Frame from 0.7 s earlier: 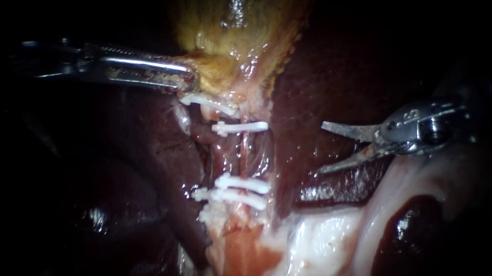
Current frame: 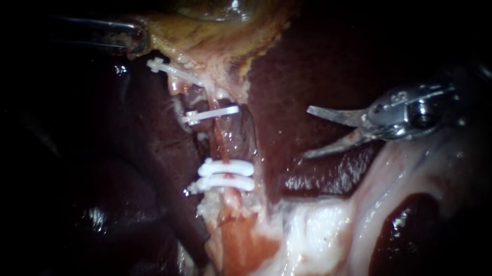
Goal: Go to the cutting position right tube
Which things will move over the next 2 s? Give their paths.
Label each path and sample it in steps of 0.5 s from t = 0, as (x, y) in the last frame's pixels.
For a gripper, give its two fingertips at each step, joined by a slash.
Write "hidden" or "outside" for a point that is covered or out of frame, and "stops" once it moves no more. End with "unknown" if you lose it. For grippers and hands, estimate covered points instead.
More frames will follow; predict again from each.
thin tube with white clips: (222, 146) (222, 145) (222, 144) (217, 147) (208, 156)
right gripper: (307, 110)/(303, 156) (244, 117)/(237, 157) (194, 130)/(188, 165) (168, 132)/(168, 168) (154, 152)/(158, 191)

